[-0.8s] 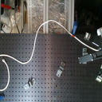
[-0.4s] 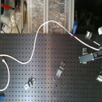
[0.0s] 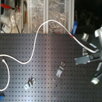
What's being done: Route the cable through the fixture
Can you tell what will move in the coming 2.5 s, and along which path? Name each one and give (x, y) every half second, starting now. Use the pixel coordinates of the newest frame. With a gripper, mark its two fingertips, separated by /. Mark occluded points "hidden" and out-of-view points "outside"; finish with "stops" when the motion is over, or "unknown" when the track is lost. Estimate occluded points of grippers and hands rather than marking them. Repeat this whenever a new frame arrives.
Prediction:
white cable with red marker: (40, 48) (38, 48) (36, 47) (36, 46) stops
robot's right gripper: (94, 22)/(94, 21) (85, 28)/(85, 27) (83, 29)/(83, 28) (81, 29)/(82, 28) (80, 29)/(80, 28) (76, 30)/(77, 29)

